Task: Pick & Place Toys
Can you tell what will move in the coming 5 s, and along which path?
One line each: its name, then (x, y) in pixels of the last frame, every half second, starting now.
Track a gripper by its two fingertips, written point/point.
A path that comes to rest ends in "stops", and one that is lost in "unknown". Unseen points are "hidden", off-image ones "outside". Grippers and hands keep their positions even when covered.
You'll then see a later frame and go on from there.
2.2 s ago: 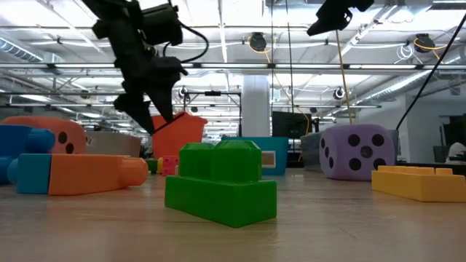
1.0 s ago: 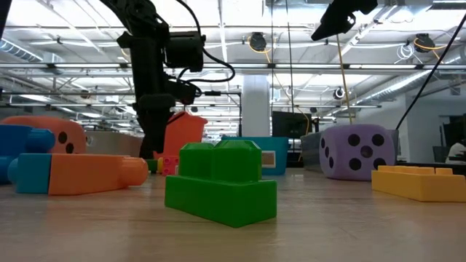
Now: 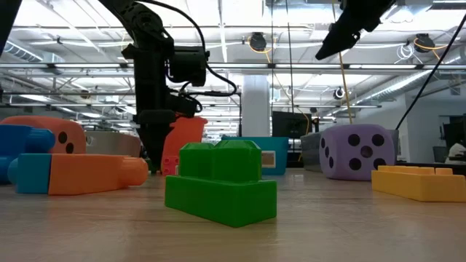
green and yellow toy block: (154, 165) (153, 162) (152, 159) hidden hidden hidden hidden hidden hidden (249, 107) (253, 122)
robot's left gripper: (153, 160)/(157, 164) (155, 160)/(158, 161) (159, 149)/(163, 148) (224, 28)/(228, 18) outside outside outside outside outside outside outside
robot's right gripper: (323, 48)/(317, 61) (323, 48)/(317, 60) (320, 45)/(314, 58) outside/(283, 11) outside outside outside outside/(248, 0) (244, 52)/(246, 61) (251, 112)/(254, 117) (258, 134)/(261, 136)

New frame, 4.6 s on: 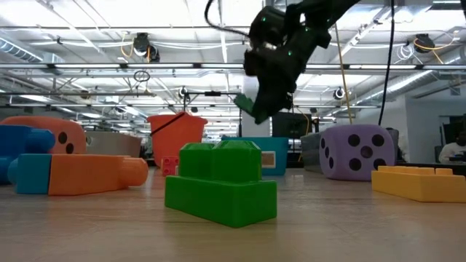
green and yellow toy block: (249, 107) (254, 126) (257, 135) hidden hidden hidden hidden hidden hidden hidden hidden
robot's right gripper: (253, 124)/(256, 128) (258, 137)/(261, 139) (264, 150)/(267, 150) (263, 149)/(266, 149) (246, 133)/(251, 136) (216, 63)/(221, 74) (217, 55)/(222, 67) (217, 55)/(222, 67) (217, 55)/(222, 67) (217, 50)/(222, 63) (217, 47)/(221, 61)

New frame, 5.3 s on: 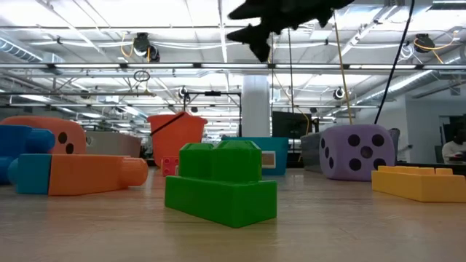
robot's right gripper: (239, 16)/(236, 35) (311, 39)/(302, 49) (313, 37)/(306, 50) (323, 36)/(315, 50) (432, 50)/(417, 63) outside outside outside outside outside outside

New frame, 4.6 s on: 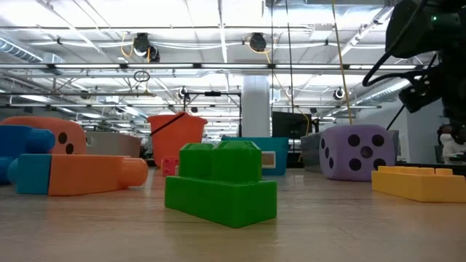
green toy block: hidden hidden hidden hidden hidden hidden hidden hidden hidden (352, 43) (268, 58)
robot's right gripper: outside outside (431, 116)/(431, 116) outside outside outside outside outside outside (323, 19)/(317, 29) (256, 72)/(256, 76)

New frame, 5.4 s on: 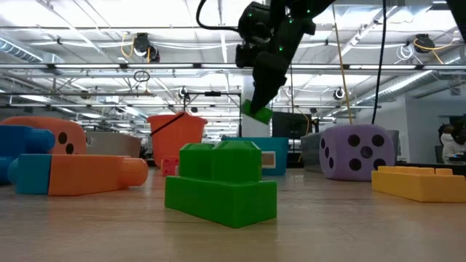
green toy block: (256, 112) (255, 134) hidden hidden hidden hidden hidden hidden hidden hidden hidden
robot's left gripper: outside outside outside outside outside outside (193, 21)/(199, 5) (193, 93)/(199, 89) (192, 134)/(197, 136) (193, 148)/(199, 150) (192, 157)/(198, 160)
robot's right gripper: (252, 118)/(253, 119) (252, 139)/(252, 140) (246, 113)/(247, 115) (237, 12)/(242, 29) outside outside outside (303, 15)/(305, 28) (311, 2)/(315, 15) (316, 6)/(320, 19) (317, 6)/(320, 19)

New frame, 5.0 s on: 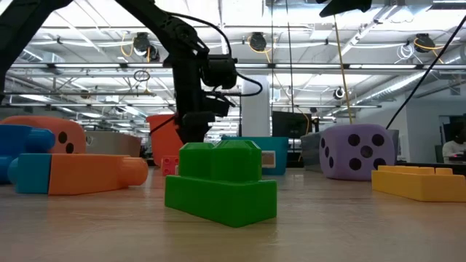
robot's left gripper: (192, 157)/(198, 160) (190, 160)/(195, 162) (191, 146)/(196, 145) (204, 46)/(210, 37) outside outside outside outside outside outside outside
robot's right gripper: (317, 6)/(320, 19) (318, 6)/(321, 19) (317, 6)/(320, 19) outside outside outside outside outside (322, 8)/(311, 23) outside/(328, 9) outside/(329, 8)

